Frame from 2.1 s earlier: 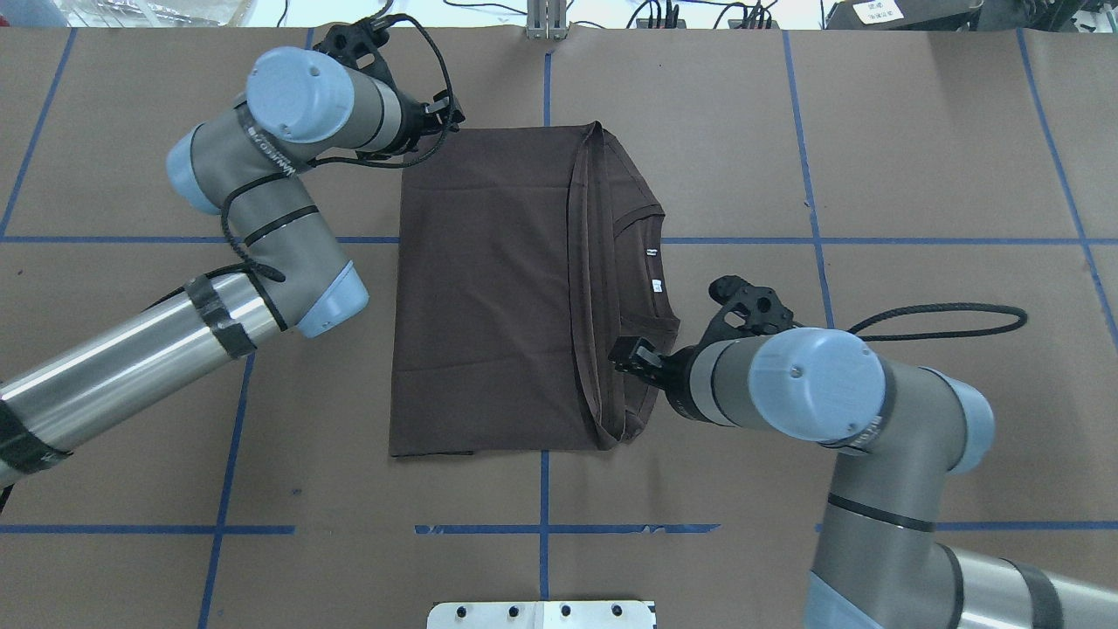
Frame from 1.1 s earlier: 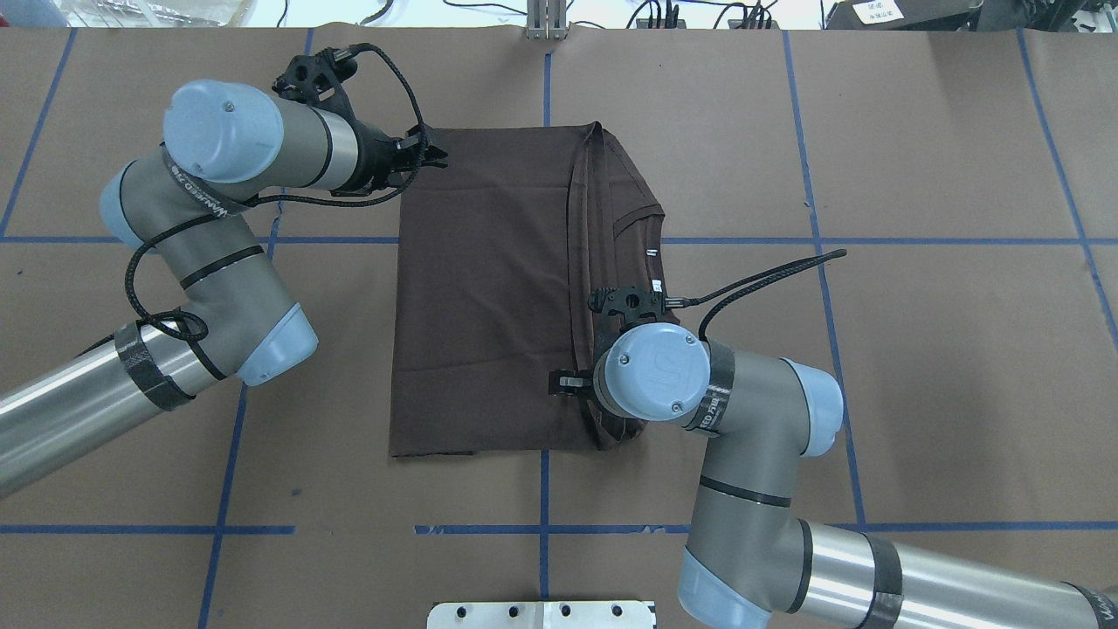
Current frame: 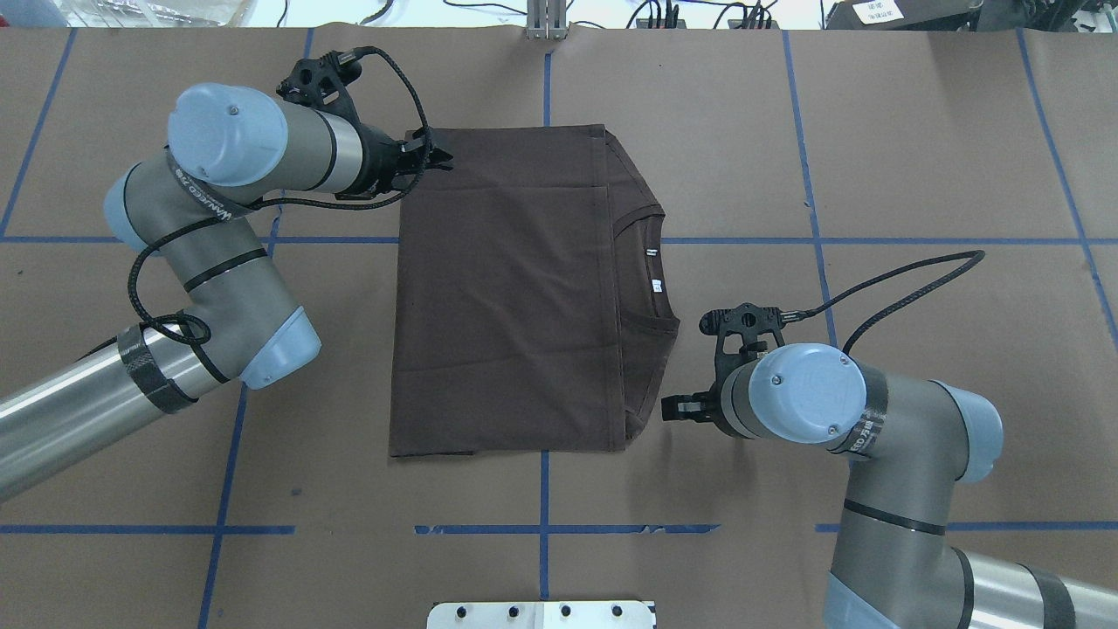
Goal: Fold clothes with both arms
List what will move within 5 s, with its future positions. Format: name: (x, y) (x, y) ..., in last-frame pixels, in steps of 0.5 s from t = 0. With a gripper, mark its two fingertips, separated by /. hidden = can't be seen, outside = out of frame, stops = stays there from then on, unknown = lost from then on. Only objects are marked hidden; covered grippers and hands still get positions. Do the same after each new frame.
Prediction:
robot's left gripper: (408, 183)/(448, 163) (407, 182)/(448, 163) (407, 183)/(447, 163) (408, 183)/(448, 163) (407, 183)/(448, 163) (408, 183)/(448, 163) (410, 181)/(450, 161) (404, 243)/(442, 218) (410, 393)/(445, 367) (382, 449)/(418, 425) (387, 458)/(415, 440)
robot's right gripper: (679, 410)/(745, 408) (617, 403)/(674, 427) (606, 411)/(647, 439) (603, 411)/(643, 439) (609, 414)/(644, 438) (627, 424)/(629, 425) (625, 420)/(625, 420) (630, 422)/(630, 422) stops

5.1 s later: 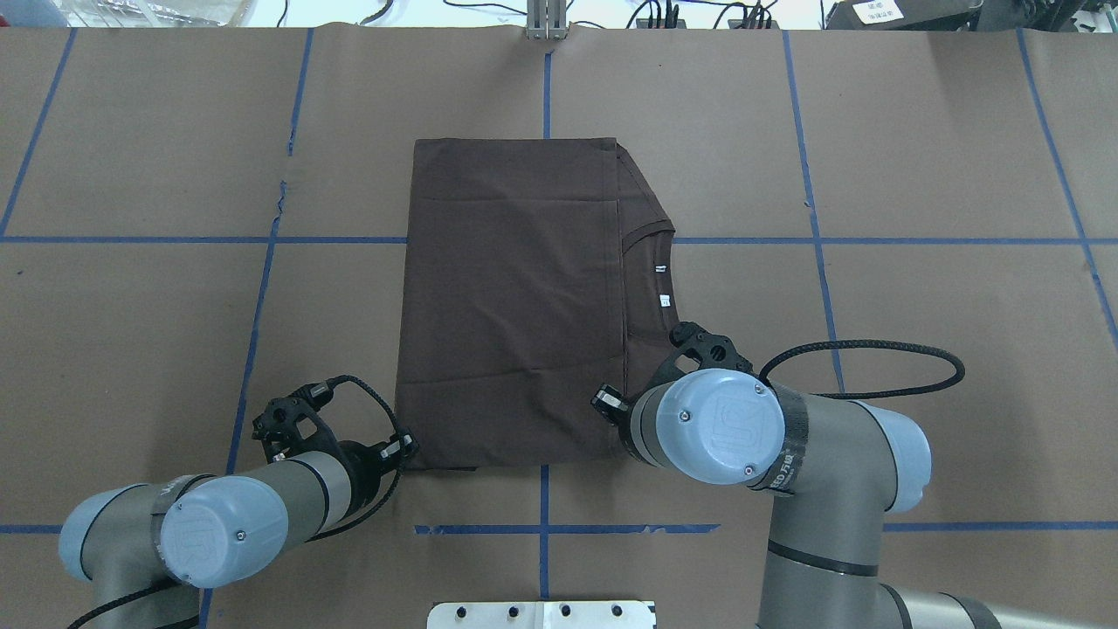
dark brown t-shirt: (529, 304) (534, 320) (548, 346) (552, 312) (556, 291) (558, 280) stops
robot's left gripper: (393, 457)/(413, 445) (413, 460)/(413, 460) (420, 490)/(421, 490) (419, 361)/(420, 360) (422, 266)/(422, 265) (398, 186)/(410, 181) (347, 149)/(403, 130) (414, 208)/(470, 189) (475, 249)/(488, 248) (502, 258)/(502, 258) (486, 186)/(486, 186)
robot's right gripper: (629, 429)/(629, 429) (628, 444)/(628, 444) (640, 464)/(640, 464) (655, 345)/(655, 345) (650, 254)/(651, 254) (637, 179)/(645, 183) (651, 109)/(699, 130) (673, 118)/(731, 145) (682, 127)/(739, 153) (680, 135)/(737, 161) (678, 144)/(735, 169)

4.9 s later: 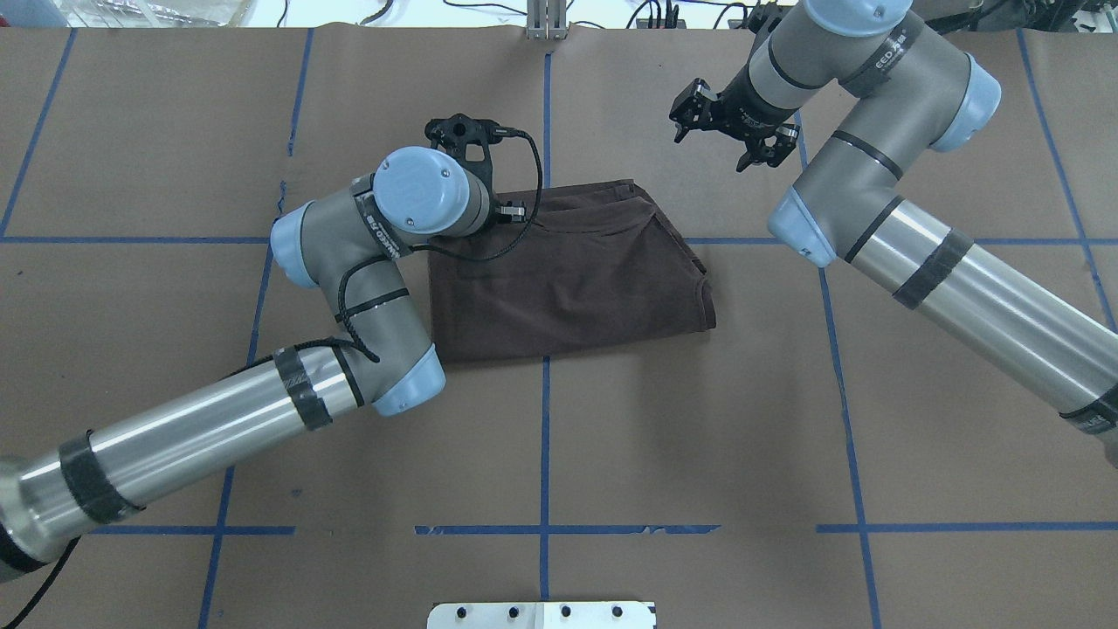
robot's left gripper: (493, 218)/(493, 218) (462, 107)/(462, 107) (416, 119)/(416, 119) (170, 43)/(173, 44) outside outside outside outside outside outside outside
robot's right gripper: (679, 140)/(736, 166) (673, 148)/(729, 175) (667, 149)/(724, 178) (826, 108)/(886, 125) (1014, 99)/(1080, 98) (1079, 151)/outside (1097, 164)/outside outside outside outside outside

